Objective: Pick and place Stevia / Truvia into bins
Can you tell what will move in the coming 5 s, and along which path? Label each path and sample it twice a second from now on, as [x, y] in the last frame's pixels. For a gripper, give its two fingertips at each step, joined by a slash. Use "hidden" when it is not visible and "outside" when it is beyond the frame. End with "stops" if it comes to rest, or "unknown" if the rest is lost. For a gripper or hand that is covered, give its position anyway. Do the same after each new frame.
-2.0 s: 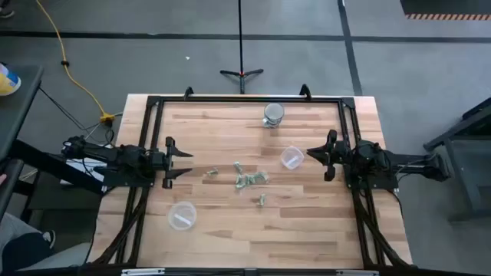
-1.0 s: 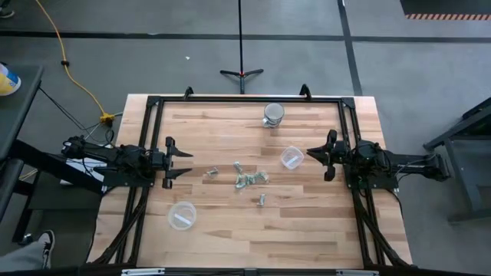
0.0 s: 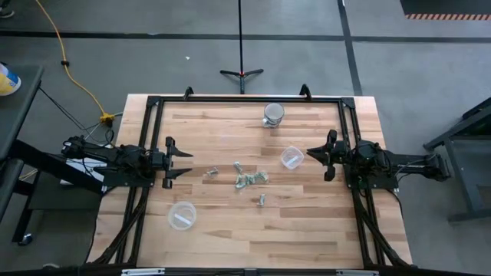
robot's right gripper: [307, 152]/[307, 151] [307, 152]/[307, 151] [307, 152]/[307, 151] [307, 152]/[307, 151] [307, 151]/[307, 150] [308, 152]/[308, 148] [296, 158]/[297, 147] [284, 170]/[283, 159] [273, 186]/[271, 175] [262, 183]/[262, 173] [264, 181]/[264, 172]

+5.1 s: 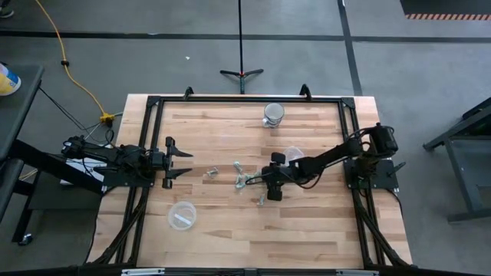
robot's right gripper: [264, 181]/[265, 173] [265, 180]/[266, 174] [267, 177]/[268, 175] [282, 159]/[283, 159] [299, 153]/[299, 152] [293, 156]/[296, 150] [270, 181]/[268, 173] [262, 177]/[261, 169] [263, 177]/[261, 170] stops

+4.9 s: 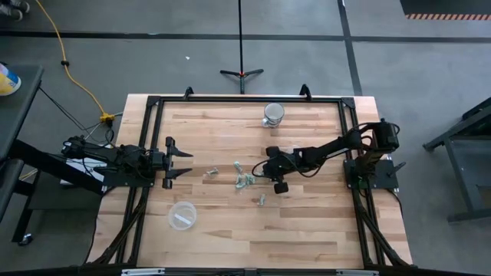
green sweetener packet: [260, 175] [262, 171] hidden hidden hidden [297, 158] stops
green sweetener packet: [262, 200] [262, 200] [262, 200] [262, 200] [262, 200] [262, 200] [262, 200] [262, 200] [262, 199] [262, 198] [264, 189]
robot's right gripper: [263, 176]/[262, 173] [264, 172]/[264, 172] [291, 152]/[291, 152] [296, 152]/[297, 151] [283, 168]/[283, 162] [274, 207]/[270, 201] [266, 205]/[263, 199] [266, 211]/[259, 200] [263, 206]/[258, 197] [263, 204]/[259, 198] [261, 189]/[261, 189]

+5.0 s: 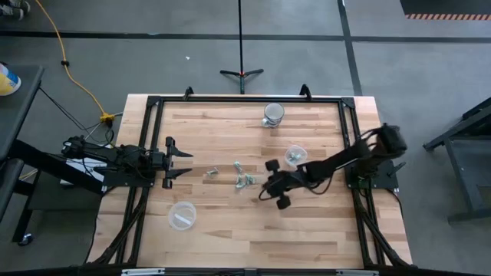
green sweetener packet: [265, 187] [276, 173] [286, 163] hidden [292, 159] [292, 159] [292, 159] [292, 159] [292, 159] [292, 159] hidden
green sweetener packet: [252, 179] [252, 179] [252, 179] [252, 179] [252, 179] [252, 179] [252, 179] [252, 179] [252, 179] [255, 176] [275, 163]
robot's right gripper: [262, 187]/[261, 187] [293, 150]/[293, 149] [293, 154]/[294, 150] [268, 179]/[267, 168] [256, 187]/[256, 178] [253, 184]/[253, 176] [253, 186]/[254, 178] [252, 185]/[252, 177] [252, 181]/[252, 178] [256, 178]/[256, 177] [277, 163]/[277, 163]

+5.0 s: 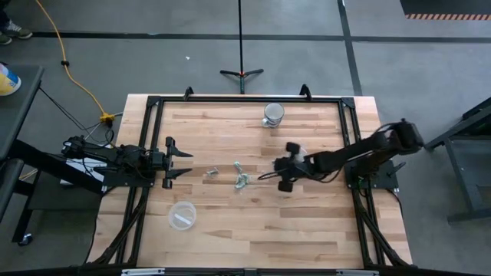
green sweetener packet: [275, 163] hidden hidden hidden [295, 160] stops
robot's left gripper: [193, 156]/[192, 169] [193, 156]/[192, 169] [193, 156]/[192, 169] [193, 156]/[192, 169] [193, 156]/[192, 169] [193, 156]/[192, 169] [193, 157]/[192, 170] [193, 154]/[193, 166] [198, 154]/[199, 165] [212, 160]/[214, 172] [217, 162]/[221, 173]
robot's right gripper: [275, 165]/[275, 165] [296, 156]/[296, 156] [282, 162]/[284, 154] [269, 179]/[268, 169] [304, 162]/[304, 157] [309, 163]/[309, 158] [308, 161]/[308, 156] [309, 151]/[310, 147] stops

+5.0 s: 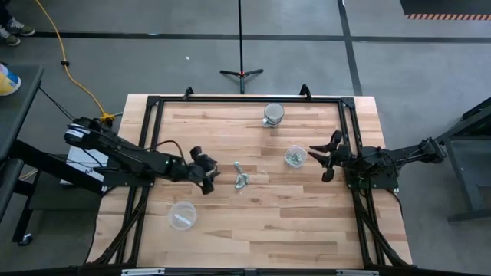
green sweetener packet: [212, 172] [212, 172] [212, 172] [212, 172] hidden hidden hidden [182, 214] stops
robot's left gripper: [217, 162]/[221, 173] [214, 164]/[219, 177] [211, 166]/[215, 177] [212, 171]/[213, 173] [214, 181]/[214, 181] [187, 209]/[187, 209] [186, 201]/[189, 210] [224, 165]/[226, 175] [232, 153]/[231, 160] [241, 161]/[238, 169] [240, 165]/[238, 171]

